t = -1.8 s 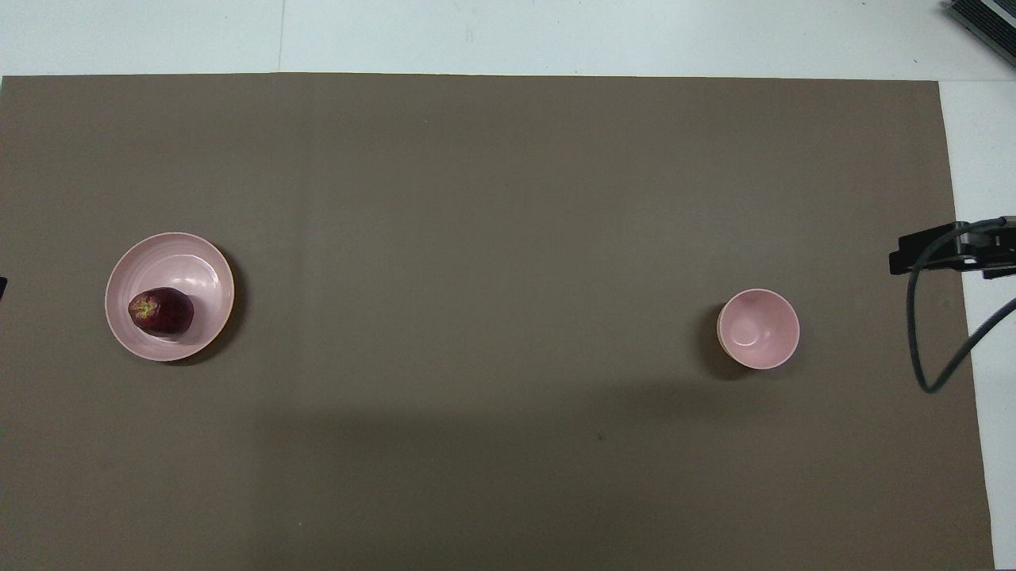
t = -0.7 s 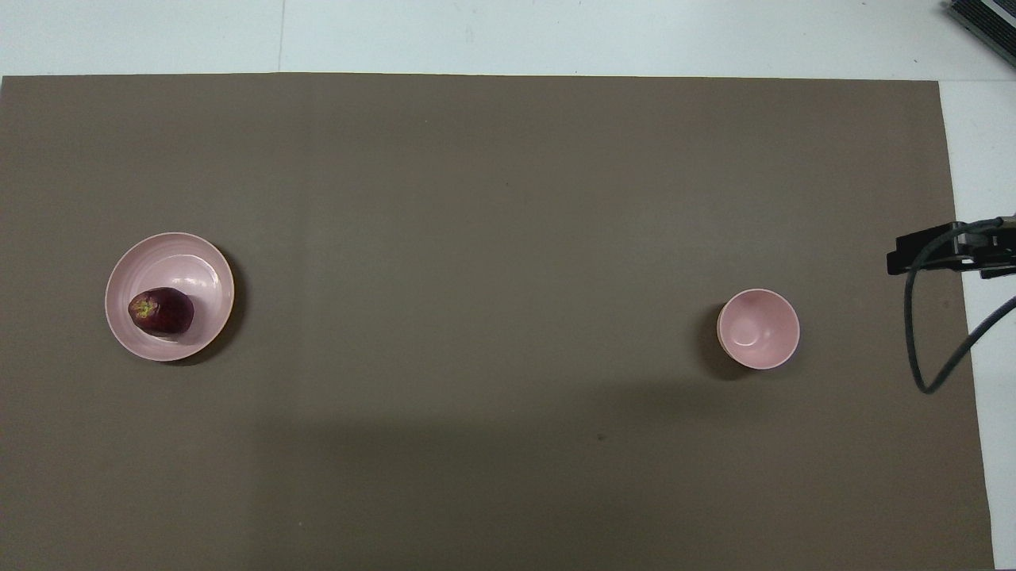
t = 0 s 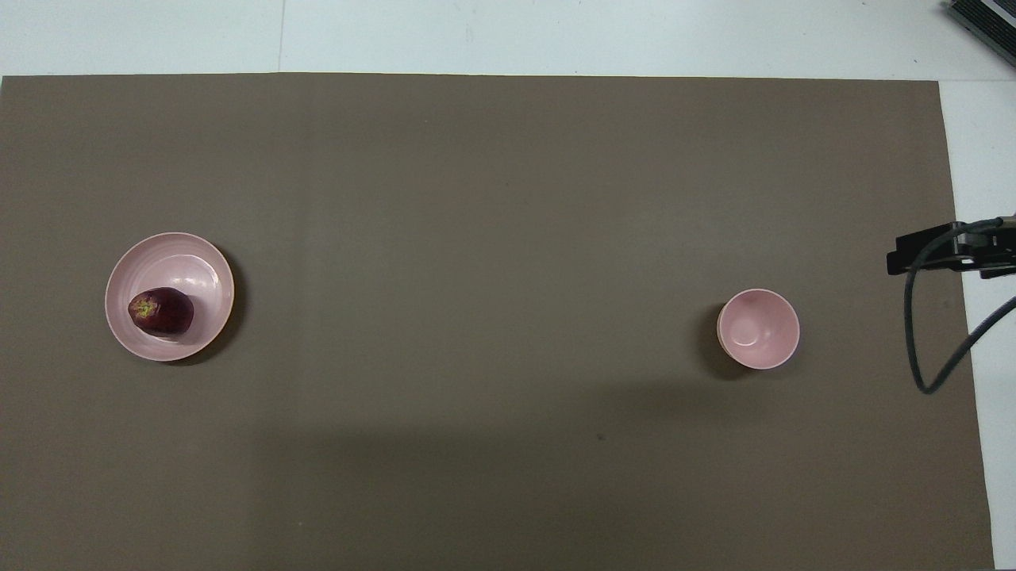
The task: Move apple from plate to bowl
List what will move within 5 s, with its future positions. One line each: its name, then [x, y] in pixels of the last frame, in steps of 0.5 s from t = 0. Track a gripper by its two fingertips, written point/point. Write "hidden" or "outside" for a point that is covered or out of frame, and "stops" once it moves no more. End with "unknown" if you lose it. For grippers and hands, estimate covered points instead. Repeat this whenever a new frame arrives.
dark red apple: [160, 311] [160, 311] [160, 311] [160, 311] [160, 311] [160, 311] [161, 307] [149, 308] [194, 308] [306, 303] [379, 297]
robot's left gripper: outside outside [68, 279]/outside [116, 301]/[43, 291] [147, 300]/[84, 294] [179, 295]/[122, 290] [185, 304]/[141, 301] [170, 294]/[130, 290] [212, 299]/[177, 299] [315, 288]/[291, 295] [392, 278]/[366, 289]
robot's right gripper: [982, 266]/[894, 263] [982, 266]/[894, 263] [982, 266]/[894, 263] [982, 266]/[894, 263] [982, 266]/[894, 263] [982, 266]/[894, 263] [982, 267]/[894, 264] [945, 280]/[860, 279] [789, 309]/[721, 289] [642, 317]/[596, 268] [538, 325]/[508, 260]

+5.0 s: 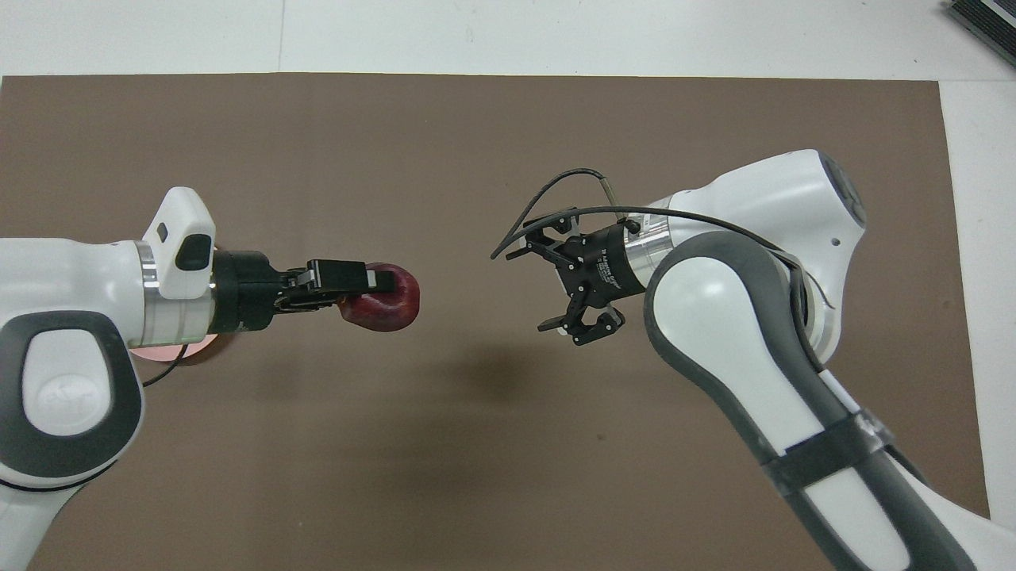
dark red apple: [379, 297] [432, 282] [448, 295] [446, 295] [489, 268] [575, 251] [675, 272] [741, 296] [755, 319] stops
robot's left gripper: [392, 278]/[366, 289] [441, 264]/[412, 278] [457, 277]/[428, 291] [455, 276]/[426, 291] [454, 279]/[410, 301] [370, 308]/[316, 318] [292, 278]/[221, 273] [181, 245]/[94, 231] [98, 256]/[5, 248] [71, 274]/outside [61, 291]/outside
robot's right gripper: [538, 325]/[508, 260] [490, 337]/[468, 266] [455, 333]/[440, 264] [451, 330]/[438, 270] [497, 299]/[485, 243] [584, 277]/[560, 227] [712, 281]/[675, 248] [770, 301]/[731, 276] [776, 316]/[730, 288] [832, 266]/[769, 251] [910, 226]/[833, 226]

